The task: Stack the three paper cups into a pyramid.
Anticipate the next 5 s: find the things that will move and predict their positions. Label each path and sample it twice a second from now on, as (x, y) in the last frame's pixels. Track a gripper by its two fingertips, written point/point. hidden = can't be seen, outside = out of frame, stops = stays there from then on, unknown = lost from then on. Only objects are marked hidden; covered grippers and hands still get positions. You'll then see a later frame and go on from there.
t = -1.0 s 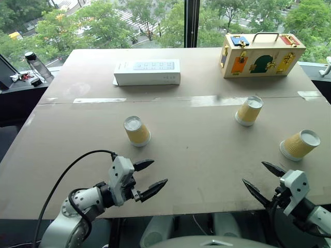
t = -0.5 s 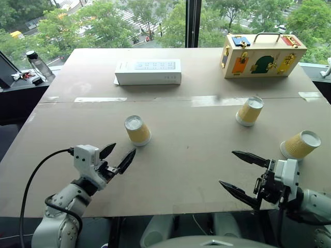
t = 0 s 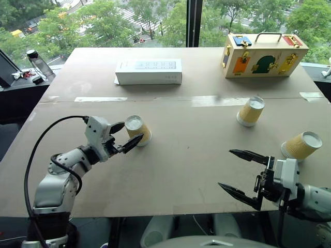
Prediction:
yellow paper cup: (138, 131) (140, 128) (158, 127) (176, 126) (176, 127) (176, 129) (176, 129) (174, 129) (172, 129) stops
yellow paper cup: (299, 145) (299, 145) (299, 145) (299, 145) (299, 145) (299, 145) (296, 145) (232, 127) (202, 128) (194, 130) (194, 130)
left gripper: (126, 122)/(144, 134) (140, 117)/(150, 126) (161, 118)/(169, 126) (182, 118)/(187, 127) (188, 119)/(193, 135) (194, 119)/(200, 146) (192, 131)/(196, 161) (156, 133)/(163, 154) (134, 136)/(143, 156) (128, 137)/(138, 157) (133, 136)/(142, 157)
right gripper: (218, 182)/(229, 150) (219, 181)/(233, 151) (225, 180)/(243, 153) (232, 178)/(253, 155) (259, 157)/(279, 143) (291, 134)/(308, 131) (291, 135)/(306, 133) (227, 125)/(240, 113) (196, 128)/(206, 113) (186, 135)/(197, 115) (200, 116)/(215, 96)

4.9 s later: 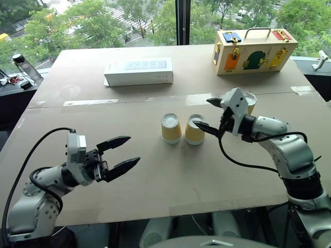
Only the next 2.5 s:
yellow paper cup: (244, 109) (244, 109) (243, 107) (221, 109) (200, 110) (184, 111)
left gripper: (131, 137)/(140, 158) (142, 131)/(151, 153) (143, 132)/(152, 153) (135, 134)/(145, 156) (128, 136)/(138, 158) (119, 136)/(130, 158)
right gripper: (192, 121)/(206, 100) (230, 95)/(250, 81) (236, 103)/(250, 97) (214, 107)/(227, 96) (192, 111)/(204, 94) (176, 116)/(186, 92)

